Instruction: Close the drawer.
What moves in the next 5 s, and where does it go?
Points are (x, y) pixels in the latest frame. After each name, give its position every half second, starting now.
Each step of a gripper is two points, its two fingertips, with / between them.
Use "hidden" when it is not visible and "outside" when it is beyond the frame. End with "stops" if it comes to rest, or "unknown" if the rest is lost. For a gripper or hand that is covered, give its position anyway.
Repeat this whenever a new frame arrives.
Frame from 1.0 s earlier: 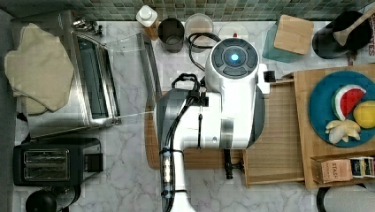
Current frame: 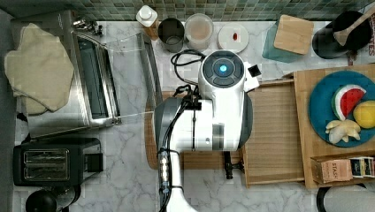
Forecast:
wooden drawer with black handle: (270, 133) (270, 133) (270, 133) (270, 133) (270, 133) (270, 133) (281, 132) (302, 130) (322, 128) stops
gripper: (219, 104)/(214, 102) (211, 116)/(206, 115) (205, 122)/(199, 122) (207, 123)/(202, 123) (208, 127)/(203, 127) (211, 126)/(207, 127) (231, 127)/(226, 128) (252, 124)/(247, 125) (279, 123)/(275, 123) stops

